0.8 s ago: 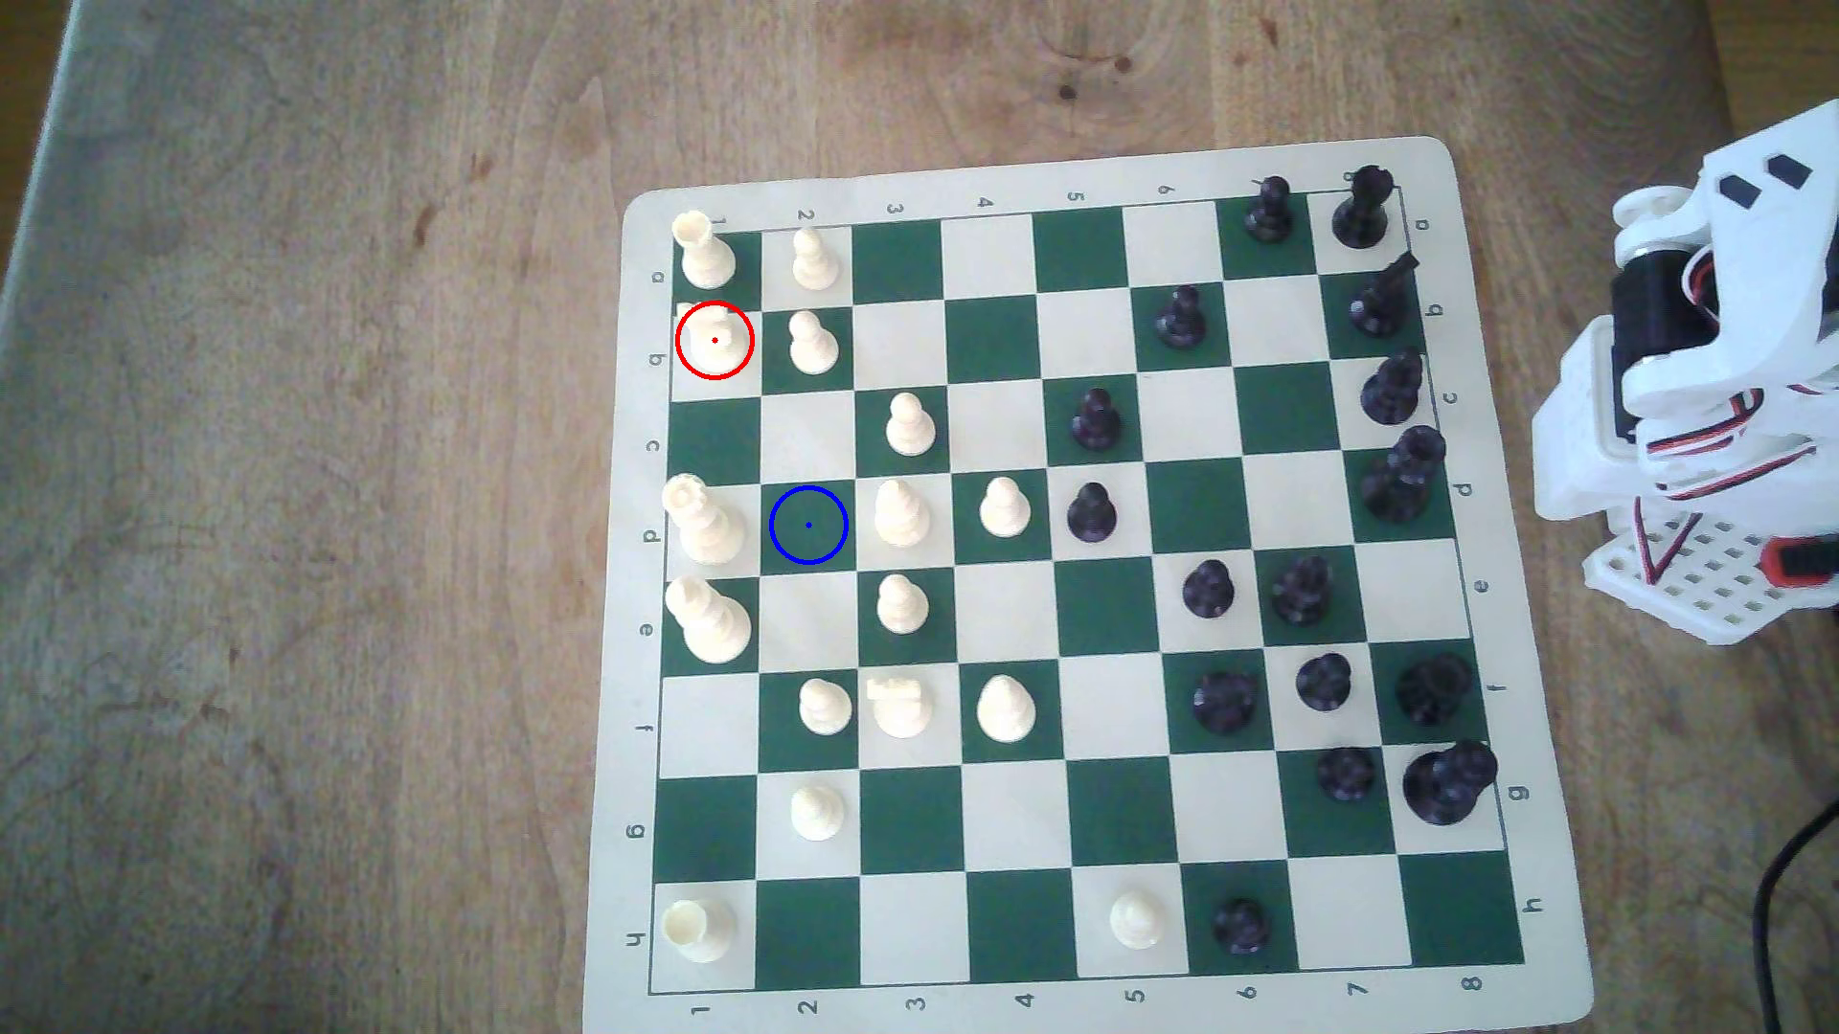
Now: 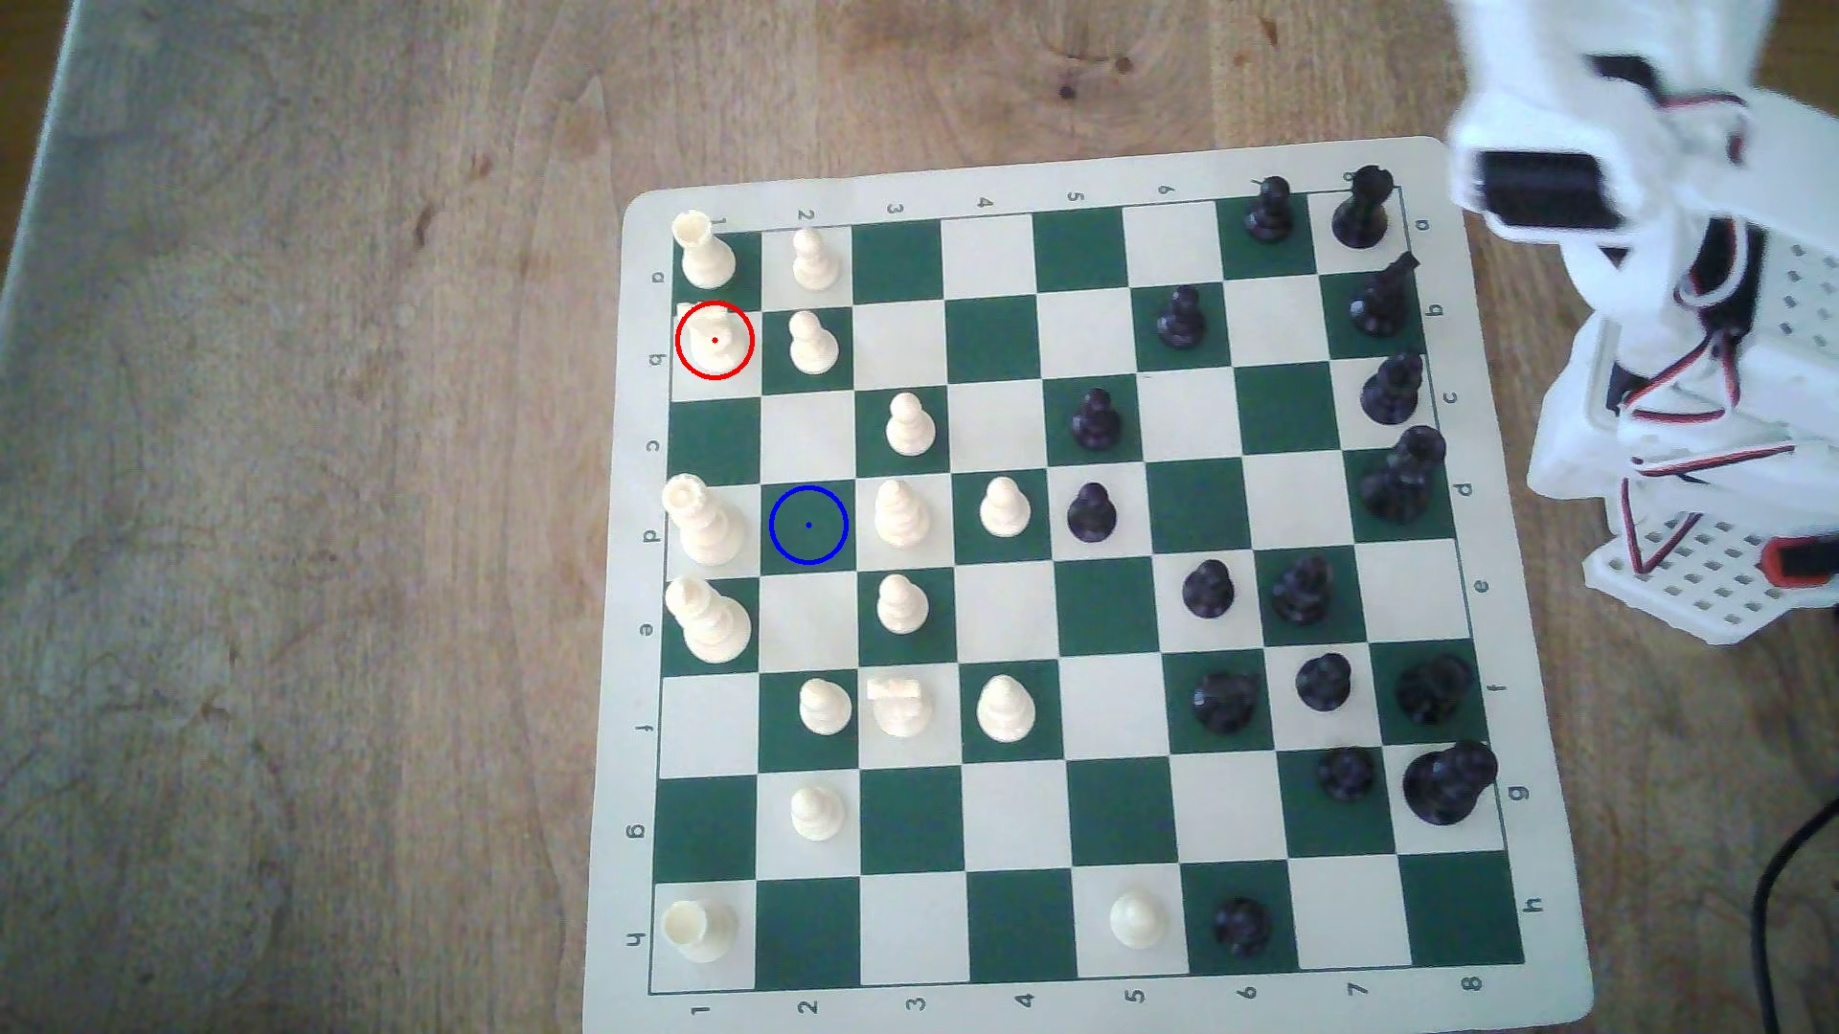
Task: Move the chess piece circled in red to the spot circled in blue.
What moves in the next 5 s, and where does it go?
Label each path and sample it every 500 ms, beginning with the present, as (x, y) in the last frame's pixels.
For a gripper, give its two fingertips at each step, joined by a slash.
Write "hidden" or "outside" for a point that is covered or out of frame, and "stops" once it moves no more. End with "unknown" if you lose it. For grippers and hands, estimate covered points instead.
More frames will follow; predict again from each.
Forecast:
gripper: outside outside (826, 155)/(825, 157) (742, 204)/(732, 246) (722, 249)/(711, 295) (701, 271)/(689, 320) (698, 288)/(687, 335) (684, 296)/(672, 341) (688, 298)/(679, 333) (696, 309)/(691, 327) (698, 308)/(697, 315)

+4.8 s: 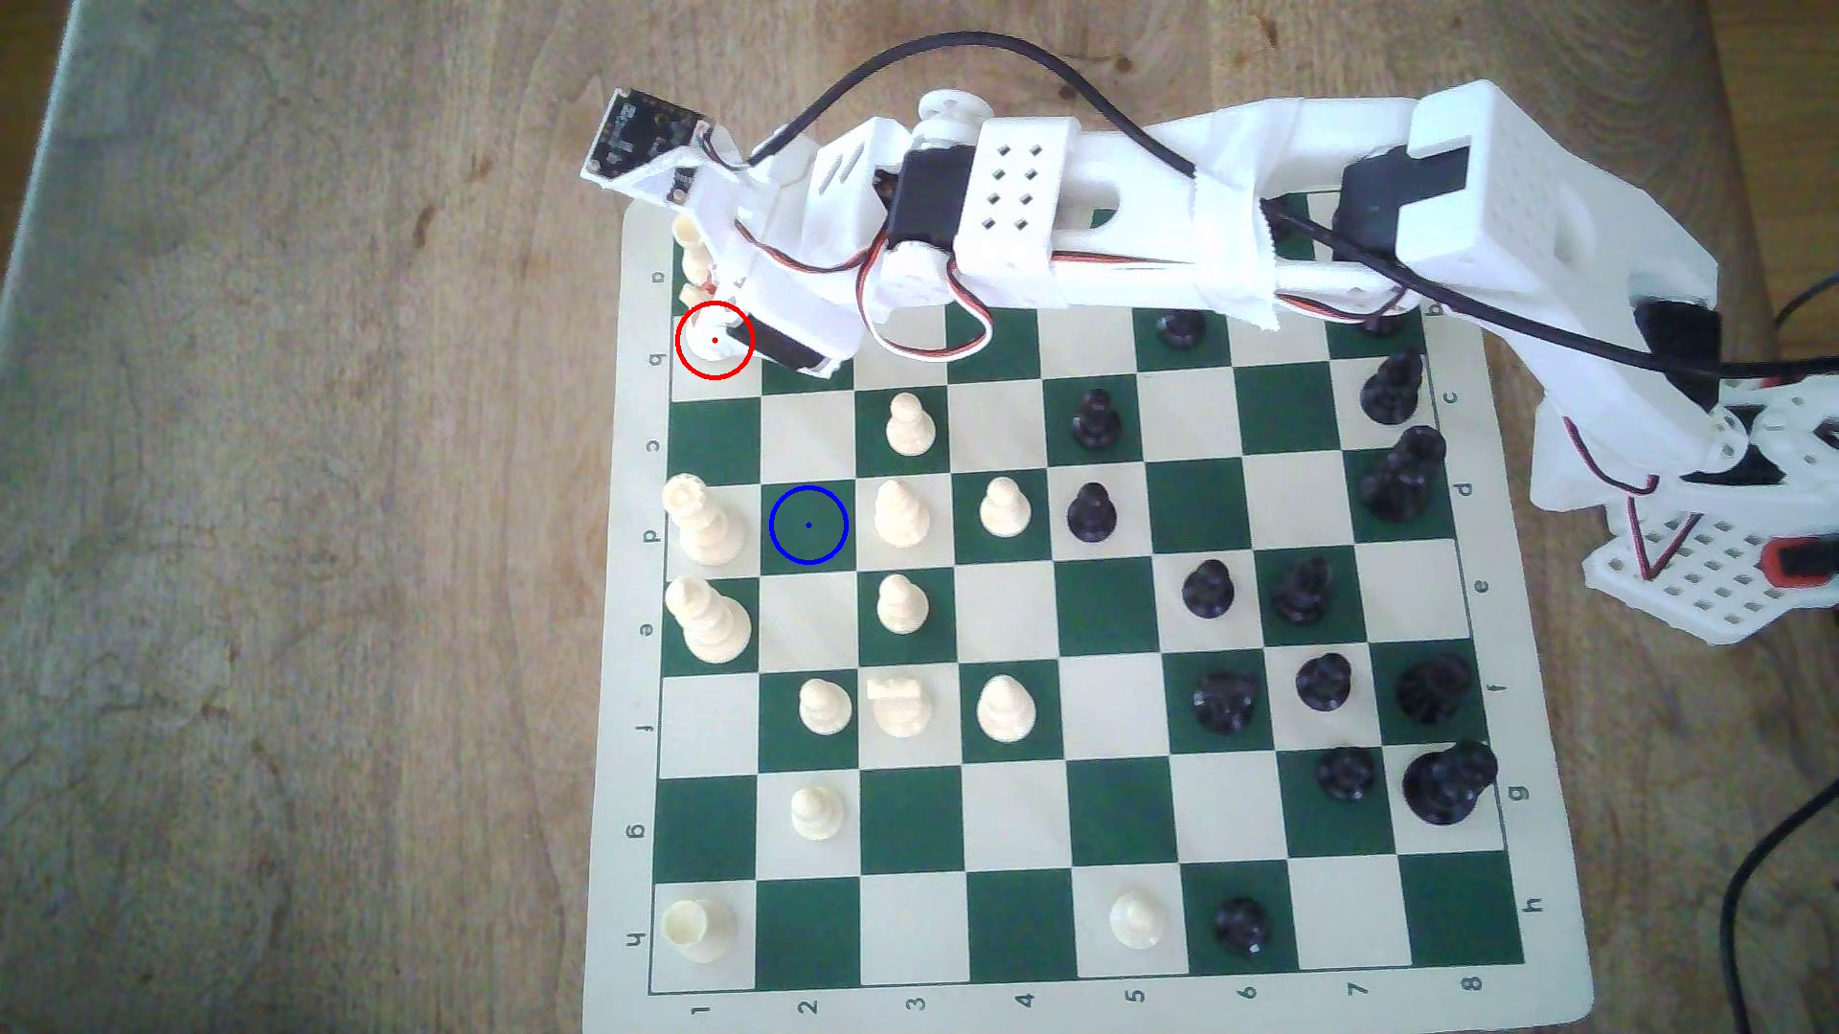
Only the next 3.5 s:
white chess knight: (710, 322) (749, 397) (788, 473) (791, 495) (804, 513) stops
gripper: (697, 309)/(695, 316) (711, 334)/(710, 342) (778, 468)/(777, 476) (769, 492)/(769, 500) (791, 509)/(791, 516) (785, 511)/(785, 518) (786, 489)/(785, 522) (789, 496)/(789, 536)

